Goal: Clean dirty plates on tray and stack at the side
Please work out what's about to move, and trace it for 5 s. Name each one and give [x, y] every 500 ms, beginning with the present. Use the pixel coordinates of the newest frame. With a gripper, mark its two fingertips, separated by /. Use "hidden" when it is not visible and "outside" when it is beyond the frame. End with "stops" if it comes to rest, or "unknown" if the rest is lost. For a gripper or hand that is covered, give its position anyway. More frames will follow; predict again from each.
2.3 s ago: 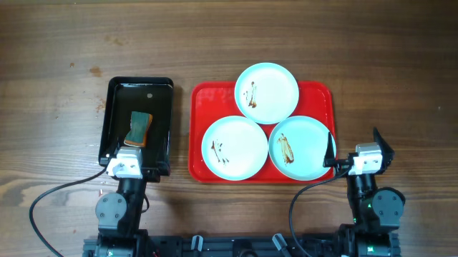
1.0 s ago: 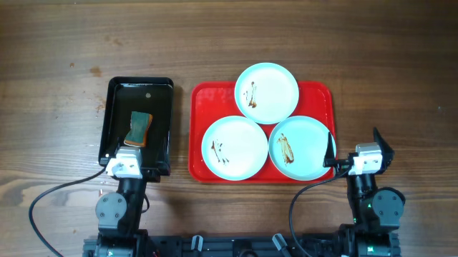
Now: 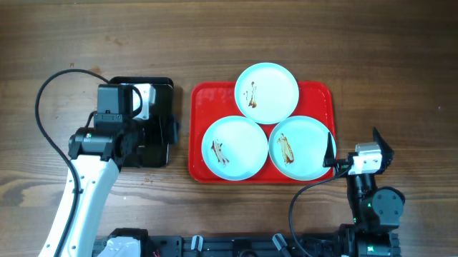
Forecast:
green and orange sponge: hidden [139, 129] [139, 129] [139, 128] [141, 125] [141, 124] [141, 125] [139, 118] [143, 126] [145, 121] [146, 115]
robot's left gripper: [144, 127]/[178, 125] [118, 129]/[153, 119] [139, 126]/[158, 124] [133, 128]/[156, 126] [135, 120]/[152, 118] [141, 125]/[146, 124] [145, 126]/[145, 126] [135, 116]/[135, 116] [148, 131]/[148, 131] [140, 116]/[140, 116] [147, 115]/[147, 115]
robot's right gripper: [330, 134]/[371, 129] [330, 134]/[371, 129] [330, 134]/[371, 129] [330, 134]/[371, 129] [330, 134]/[371, 129] [330, 134]/[371, 129] [330, 134]/[371, 129] [330, 134]/[371, 129] [330, 134]/[371, 129] [330, 134]/[371, 129] [315, 145]/[353, 133]

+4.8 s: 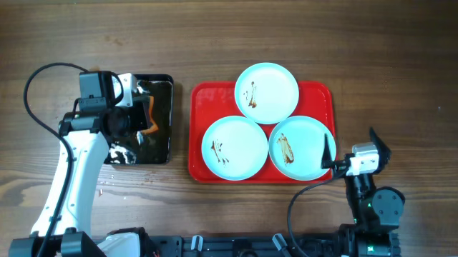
green and orange sponge: [146, 115] [165, 112] [188, 112] [205, 115] [216, 117] [216, 117] [218, 116] [220, 116] [264, 130] [301, 144] [295, 139]
pale blue plate with broad sauce smear: [302, 148] [302, 148] [299, 148] [294, 148] [291, 148] [291, 148] [296, 148] [295, 147] [291, 146] stops
pale blue plate with sauce specks: [235, 148] [235, 148] [232, 148] [227, 148] [224, 148] stops
robot's left gripper: [147, 115]/[147, 115] [154, 110]/[154, 110] [197, 114]/[197, 114] [210, 118]/[210, 118] [215, 119]/[215, 119] [215, 118]/[215, 118] [218, 117]/[218, 117] [218, 117]/[218, 117] [243, 123]/[243, 123] [297, 143]/[297, 143] [288, 157]/[288, 157]
robot's right gripper: [325, 135]/[367, 128] [293, 139]/[317, 137] [265, 151]/[287, 151] [264, 150]/[284, 156] [250, 152]/[265, 162] [312, 142]/[334, 154] [298, 154]/[320, 164] [310, 157]/[330, 168] [316, 163]/[316, 163] stops

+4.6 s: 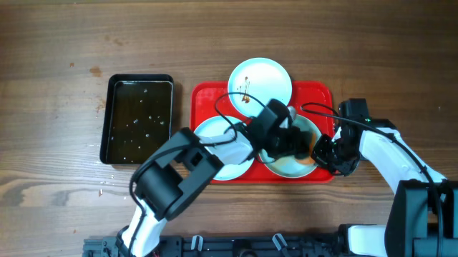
green and orange sponge: [304, 146] [292, 137] [283, 130] [277, 151] hidden [298, 148] [271, 127] [263, 122] [266, 125] stops
pale blue plate with broad sauce smear: [290, 146] [290, 146] [291, 146] [290, 148] [293, 143] [289, 148] [280, 132] [281, 130] [282, 133] stops
pale blue plate with thin sauce streak: [260, 88] [259, 87] [259, 87] [259, 87] [256, 85] [255, 84] [223, 74] [208, 69] stops
pale blue plate with sauce specks: [223, 148] [223, 147] [224, 147] [221, 147] [222, 143] [222, 143] [210, 142] [205, 141] stops
robot's left gripper: [307, 149]/[307, 149] [280, 142]/[280, 142] [285, 130]/[285, 130] [278, 164]/[278, 164] [273, 121]/[273, 121] [303, 146]/[303, 146] [241, 108]/[241, 108] [263, 126]/[263, 126] stops
robot's right gripper: [316, 164]/[316, 164] [316, 166]/[316, 166] [315, 167]/[316, 167] [316, 168]/[316, 168] [313, 164]/[313, 165] [315, 168]/[315, 168] [315, 170]/[315, 170] [309, 161]/[317, 167] [306, 136]/[316, 143] [294, 144]/[306, 151] [306, 139]/[323, 148]

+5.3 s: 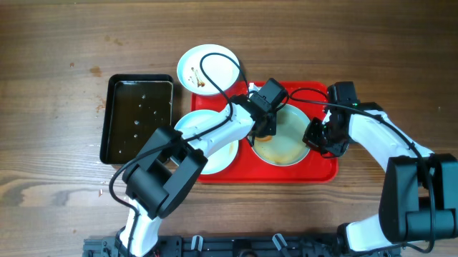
green and orange sponge: [264, 126] [256, 121] [191, 114] [176, 115] [177, 115] stops
pale blue plate with broad sauce smear: [281, 135] [278, 130] [282, 127] [316, 107] [330, 100] [321, 101] [322, 90] [316, 66] [304, 75] [348, 95] [392, 115]
robot's left gripper: [262, 129]/[262, 129] [252, 122]/[252, 122] [192, 110]/[192, 110] [172, 113]/[172, 113] [173, 113]/[173, 113] [174, 109]/[174, 109] stops
robot's right gripper: [308, 146]/[308, 146] [304, 145]/[305, 145] [304, 145]/[305, 145] [349, 124]/[350, 124] [375, 113]/[375, 113] [351, 99]/[352, 99] [345, 81]/[345, 81] [328, 52]/[328, 52] [305, 72]/[306, 72] [360, 103]/[360, 103] [422, 152]/[422, 152]

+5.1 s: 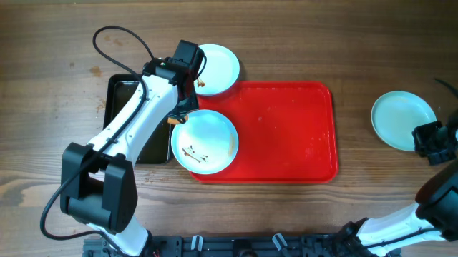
green and orange sponge: [179, 113] [165, 112] [148, 110] [148, 111] [148, 112] [148, 114] [148, 113] [148, 112] [154, 110] [185, 105] [216, 100]
pale blue plate with thin sauce streak: [208, 69] [208, 69] [208, 69] [208, 69] [208, 69] [208, 69] [229, 77] [251, 86] [267, 94] [264, 104] [260, 114]
robot's left gripper: [175, 109]/[175, 109] [175, 111]/[175, 111] [152, 106]/[152, 106] [144, 108]/[144, 108] [146, 109]/[146, 109] [147, 109]/[148, 109] [148, 109]/[148, 109] [148, 109]/[148, 109] [146, 107]/[146, 107] [152, 129]/[152, 129] [185, 87]/[185, 87]
robot's right gripper: [418, 149]/[419, 150] [417, 127]/[433, 159] [295, 82]/[329, 91] [235, 74]/[260, 85] [216, 86]/[239, 102] [212, 88]/[223, 99] [223, 92]/[224, 92] [244, 101]/[244, 101] [299, 117]/[299, 117] [290, 136]/[290, 136] [287, 135]/[287, 136]

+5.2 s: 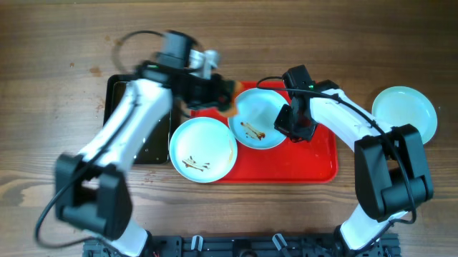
green and orange sponge: [228, 98] [236, 100] [243, 101] [251, 109] [259, 140] [257, 122] [250, 107] [238, 99] [225, 90] [194, 92] [167, 98]
pale blue plate with thin sauce streak: [259, 119] [257, 119] [255, 119] [254, 119] [253, 120] [252, 120] [251, 120] [247, 117] [244, 115] [266, 107] [289, 101]
pale blue plate with sauce specks: [203, 150] [203, 152] [203, 153] [202, 155] [202, 157] [202, 157] [202, 158] [204, 161] [205, 163] stops
robot's left gripper: [232, 101]/[232, 101] [265, 132]/[265, 132] [238, 122]/[238, 122] [256, 103]/[257, 103] [256, 144]/[256, 144] [233, 107]/[233, 107] [272, 121]/[272, 121] [238, 105]/[238, 105] [240, 113]/[240, 113] [195, 91]/[195, 91] [152, 100]/[152, 100]
robot's right gripper: [286, 135]/[286, 135] [283, 135]/[283, 135] [281, 136]/[281, 136] [281, 136]/[281, 137] [280, 138]/[280, 138] [278, 138]/[279, 139] [280, 141]/[280, 142] [278, 141]/[278, 141] [273, 132]/[273, 132] [283, 125]/[283, 125] [343, 112]/[343, 112]

